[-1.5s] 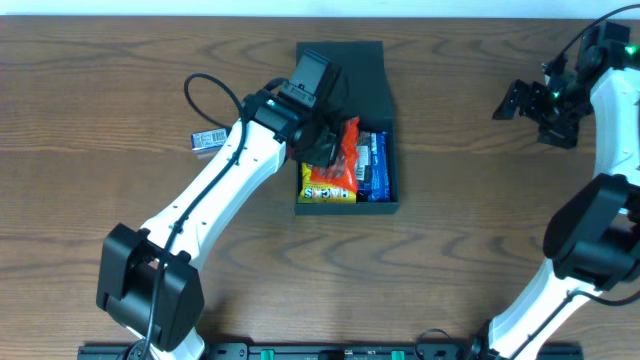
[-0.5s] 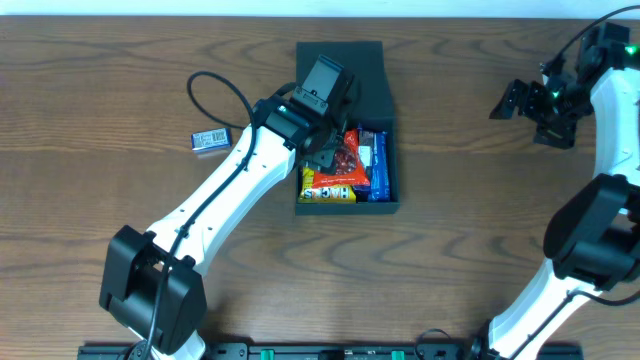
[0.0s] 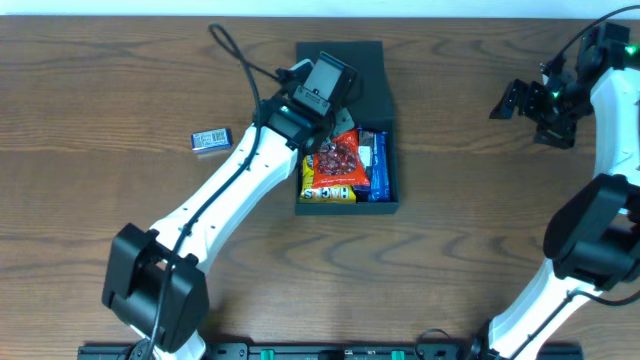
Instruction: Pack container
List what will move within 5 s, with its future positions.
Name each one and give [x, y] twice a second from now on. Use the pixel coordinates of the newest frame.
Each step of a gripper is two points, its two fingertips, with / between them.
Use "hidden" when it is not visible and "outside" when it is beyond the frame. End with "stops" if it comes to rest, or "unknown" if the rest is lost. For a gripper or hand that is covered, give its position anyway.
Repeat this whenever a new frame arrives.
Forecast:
red snack bag: [338, 159] [338, 160] [338, 162] [338, 163] [336, 164] [326, 168] stops
robot's left gripper: [332, 117]/[333, 116] [336, 152]/[336, 152] [314, 161]/[315, 161] [357, 121]/[358, 121] [361, 149]/[361, 149] [343, 168]/[344, 168] [348, 128]/[349, 128] [325, 140]/[325, 140] [326, 146]/[327, 146] [287, 76]/[288, 76] [195, 100]/[241, 91]

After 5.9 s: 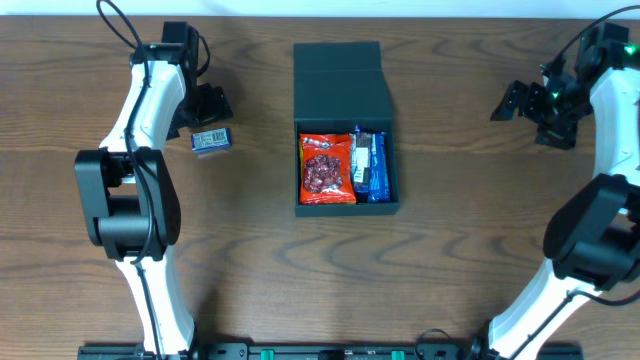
small blue barcode pack: [211, 140] [211, 140] [211, 140] [211, 140] [211, 140] [211, 140] [242, 106] [321, 125] [375, 147] [374, 150] [373, 152]
robot's left gripper: [181, 131]/[222, 117] [190, 139]/[231, 131] [191, 140]/[232, 134] [191, 141]/[232, 135] [194, 144]/[229, 137] [196, 145]/[229, 139] [214, 106]/[250, 103] [335, 121]/[371, 133] [355, 141]/[392, 145] [353, 140]/[395, 145] [348, 125]/[395, 131]
robot's right gripper: [494, 117]/[535, 139] [494, 115]/[535, 137] [494, 115]/[535, 137] [494, 115]/[535, 137] [494, 115]/[535, 137] [494, 115]/[535, 137] [496, 115]/[537, 138] [507, 119]/[547, 144] stops

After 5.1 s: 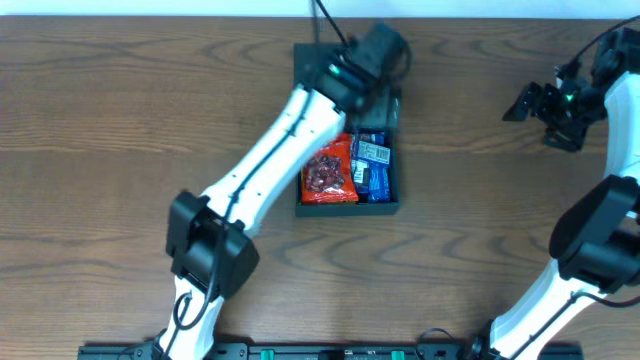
dark green box with hinged lid: [346, 129] [346, 129] [346, 129] [346, 129] [346, 129] [349, 115] [352, 114] [349, 147] [347, 166] stops
robot's left gripper: [337, 99]/[387, 104] [246, 70]/[247, 70] [278, 92]/[279, 92] [297, 107]/[298, 106] [302, 96]/[303, 96] [308, 84]/[309, 84] [310, 71]/[311, 71] [308, 81]/[309, 81] [297, 86]/[298, 87] [283, 20]/[284, 20] [207, 88]/[208, 88]
robot's right gripper: [505, 117]/[538, 138] [457, 92]/[457, 92] [413, 95]/[413, 95] [390, 106]/[390, 106] [380, 106]/[380, 106] [385, 97]/[385, 97] [401, 69]/[401, 69] [410, 95]/[410, 95] [426, 90]/[426, 90] [427, 21]/[427, 21] [468, 78]/[468, 78]

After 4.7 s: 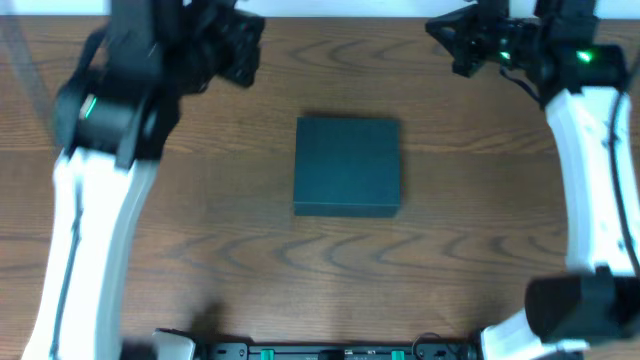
robot's left gripper: [261, 18]/[262, 18] [164, 152]/[166, 152] [134, 181]/[199, 188] [142, 237]/[202, 237] [130, 228]/[183, 215] [138, 232]/[187, 217] [142, 228]/[190, 214] stops
robot's right gripper: [427, 25]/[427, 25] [485, 179]/[485, 179] [462, 228]/[525, 191] [462, 228]/[525, 192] [462, 228]/[525, 192] [462, 228]/[525, 192] [462, 228]/[525, 192] [462, 228]/[525, 192] [465, 227]/[529, 192] [439, 233]/[489, 202] [425, 252]/[472, 227]

